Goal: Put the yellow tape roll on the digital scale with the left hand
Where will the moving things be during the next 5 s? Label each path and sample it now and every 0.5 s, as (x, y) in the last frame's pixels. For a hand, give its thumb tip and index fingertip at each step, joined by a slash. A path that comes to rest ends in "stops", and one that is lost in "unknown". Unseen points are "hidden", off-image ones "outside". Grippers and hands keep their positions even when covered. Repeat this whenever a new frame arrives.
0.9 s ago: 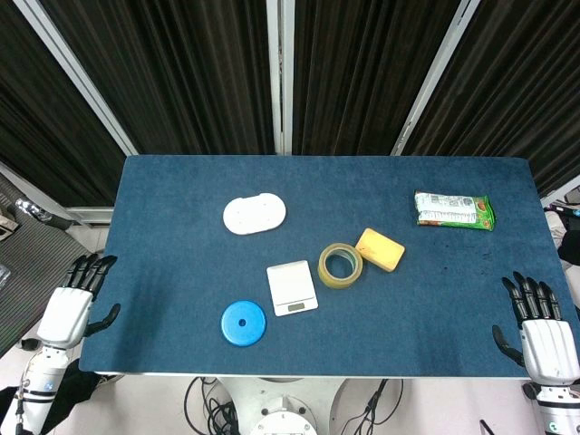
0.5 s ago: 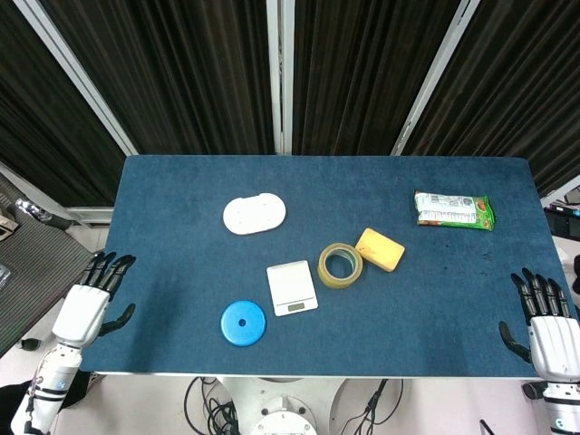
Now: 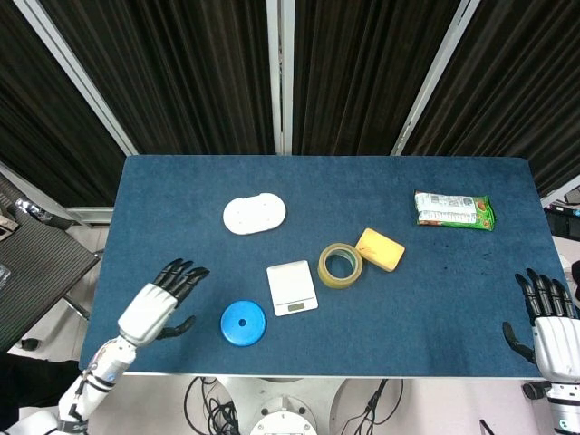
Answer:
left robot hand: (193, 317)/(208, 271) (249, 350)/(275, 306) (255, 350)/(280, 309) (259, 350)/(283, 311) (262, 350)/(285, 311) (263, 349)/(287, 313) (267, 326)/(288, 284) (297, 316)/(318, 262) (320, 300)/(339, 245) (330, 295)/(347, 243) (335, 290)/(350, 241)
right robot hand: (506, 323)/(517, 275) (518, 326)/(533, 277) (522, 327)/(537, 278) (523, 327)/(539, 278) (521, 327)/(536, 279) (520, 327)/(535, 279) (519, 326)/(534, 278) (525, 328)/(544, 280) (529, 329)/(550, 281) stops

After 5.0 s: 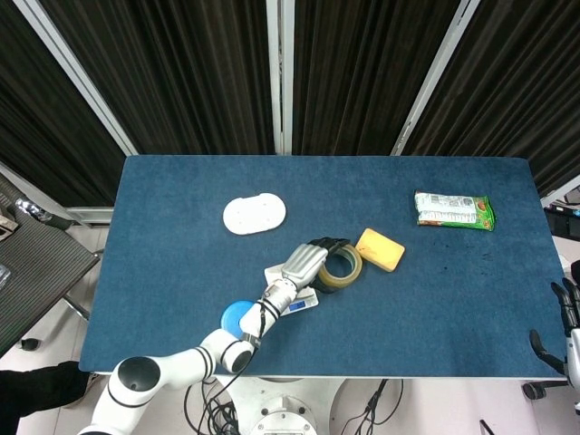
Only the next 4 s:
yellow tape roll: (340, 266) (340, 267) (322, 269) (304, 272) (304, 275) (294, 275) stops
left robot hand: (334, 290)/(350, 241) (338, 288)/(349, 247) (324, 287)/(334, 247) (309, 287)/(317, 247) (301, 294)/(309, 257) (288, 295)/(297, 262) (281, 299)/(292, 263) (263, 304)/(274, 250) (158, 304)/(163, 248)
right robot hand: (532, 332)/(553, 284) (538, 331)/(558, 284) (531, 331)/(549, 284) (525, 332)/(541, 285) (527, 332)/(543, 285) (525, 332)/(540, 285) (522, 332)/(536, 285) (525, 332)/(538, 285) (526, 336)/(538, 289)

